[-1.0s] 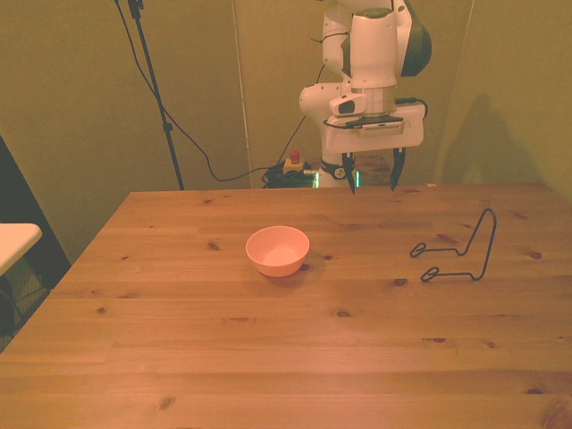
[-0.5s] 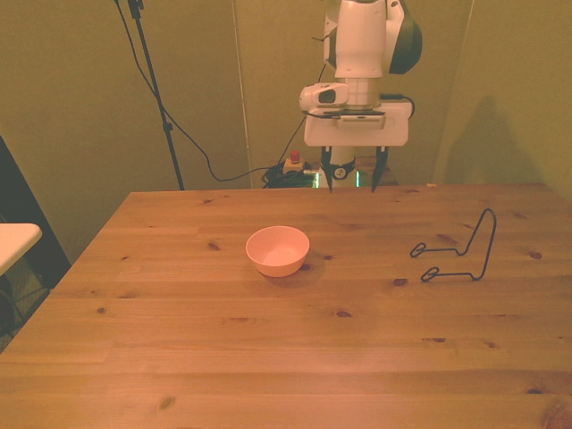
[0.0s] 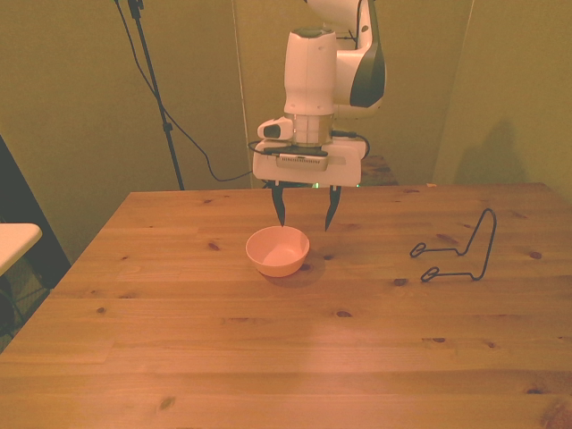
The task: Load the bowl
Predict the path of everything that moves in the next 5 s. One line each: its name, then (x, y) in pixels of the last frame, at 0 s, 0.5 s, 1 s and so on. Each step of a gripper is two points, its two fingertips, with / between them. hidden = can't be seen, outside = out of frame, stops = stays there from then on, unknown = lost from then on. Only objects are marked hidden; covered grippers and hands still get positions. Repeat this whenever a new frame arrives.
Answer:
pink bowl: (278, 251) (278, 251) (278, 251) (277, 251) (289, 242) (366, 205) (438, 206) (450, 215) (461, 224) (461, 231) (460, 239)
robot gripper: (282, 227)/(325, 231) (281, 253)/(323, 259) (284, 259)/(314, 264) (291, 257)/(308, 262) (313, 240)/(321, 246) (389, 189)/(396, 194) (461, 187)/(468, 187) (469, 194)/(476, 193) (476, 202)/(484, 199) (476, 209)/(484, 207) (475, 217)/(483, 216)

